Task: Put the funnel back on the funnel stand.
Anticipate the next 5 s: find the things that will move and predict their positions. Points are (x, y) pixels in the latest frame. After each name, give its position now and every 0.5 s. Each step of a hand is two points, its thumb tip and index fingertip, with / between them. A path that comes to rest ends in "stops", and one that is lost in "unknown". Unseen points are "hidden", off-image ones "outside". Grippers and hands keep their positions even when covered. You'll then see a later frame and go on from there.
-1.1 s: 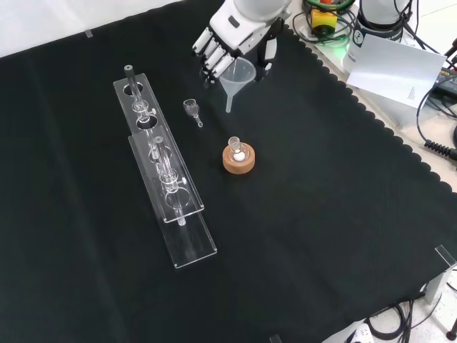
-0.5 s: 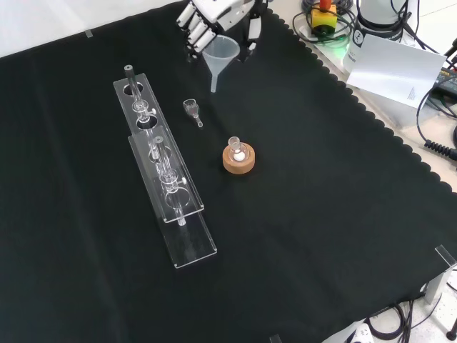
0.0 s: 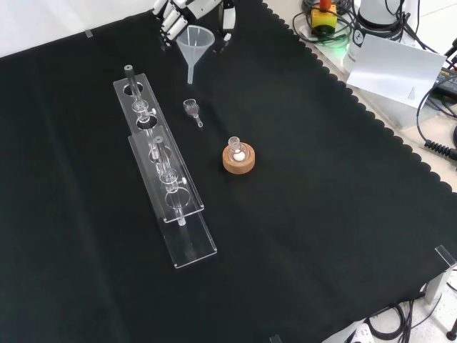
translucent plastic funnel: (194, 46) (174, 34) (151, 46) (143, 46) (139, 52) (135, 58) (132, 63) (131, 64) (130, 66) (130, 70) (130, 76)
white five-fingered robot hand: (216, 50)/(170, 46) (196, 39)/(149, 32) (174, 51)/(125, 46) (165, 52)/(117, 46) (161, 58)/(113, 53) (158, 63)/(109, 60) (155, 68)/(106, 65) (154, 68)/(104, 66) (153, 69)/(102, 67) (158, 59)/(103, 57) (165, 48)/(104, 44)

